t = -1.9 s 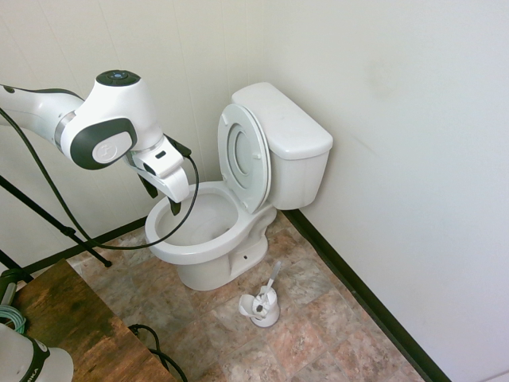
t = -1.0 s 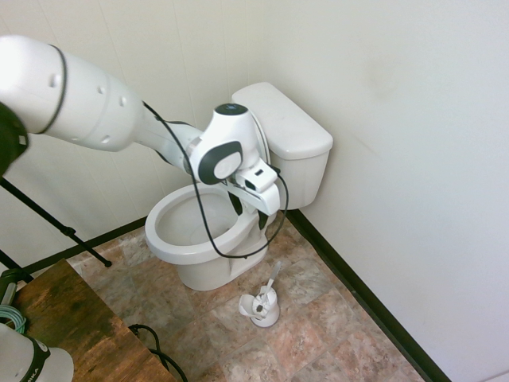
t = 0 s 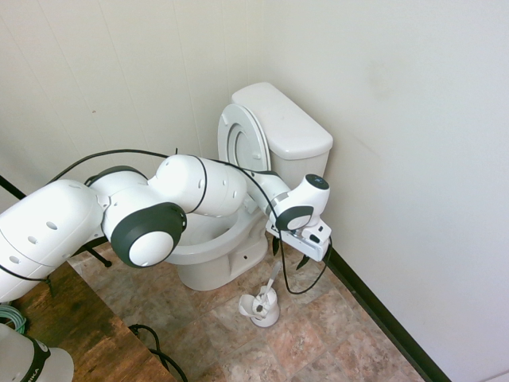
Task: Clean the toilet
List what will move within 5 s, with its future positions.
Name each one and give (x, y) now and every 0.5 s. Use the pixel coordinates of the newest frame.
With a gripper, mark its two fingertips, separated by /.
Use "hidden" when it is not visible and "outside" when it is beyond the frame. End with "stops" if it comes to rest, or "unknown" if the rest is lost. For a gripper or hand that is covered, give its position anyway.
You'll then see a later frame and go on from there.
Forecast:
white toilet brush: (268, 288) (268, 288) (268, 288) (268, 288) (269, 288) (269, 288) (266, 290) (259, 290) (252, 287) (256, 250) (225, 222)
robot gripper: (274, 256)/(296, 270) (268, 262)/(289, 276) (267, 265)/(287, 279) (269, 268)/(282, 277) (272, 270)/(279, 274) (274, 271)/(279, 275) (267, 279)/(273, 282) (254, 280)/(260, 283) (243, 274)/(250, 277) (243, 233)/(250, 236) (205, 198)/(213, 201)

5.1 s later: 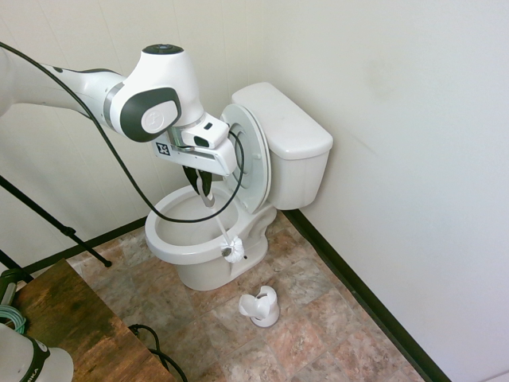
white toilet brush: (220, 219) (177, 200) (188, 193) (200, 187) (208, 191) (207, 193) (201, 196) (192, 201) (186, 209) (195, 219) (197, 208)
robot gripper: (199, 194)/(207, 197) (157, 177)/(165, 179) (170, 170)/(177, 172) (184, 164)/(191, 166) (193, 168)/(198, 170) (192, 169)/(198, 171) (183, 173)/(189, 174) (173, 179)/(178, 180) (170, 190)/(176, 192) (179, 206)/(185, 208) (181, 194)/(186, 196)

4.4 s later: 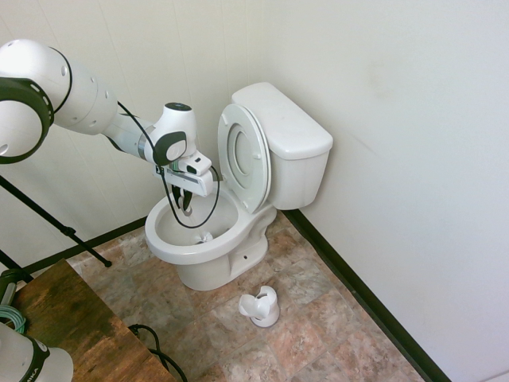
white toilet brush: (195, 221) (197, 210) (199, 200) (202, 192) (207, 224) (213, 257) (219, 264) (226, 258) (236, 263) (244, 270) (251, 274)
robot gripper: (179, 208)/(185, 211) (181, 196)/(186, 198) (182, 184)/(188, 186) (184, 175)/(189, 176) (184, 205)/(190, 208) (184, 234)/(191, 239) (195, 241)/(201, 246) (212, 237)/(217, 241) (225, 242)/(231, 246) (239, 248)/(244, 252) (250, 251)/(255, 256)

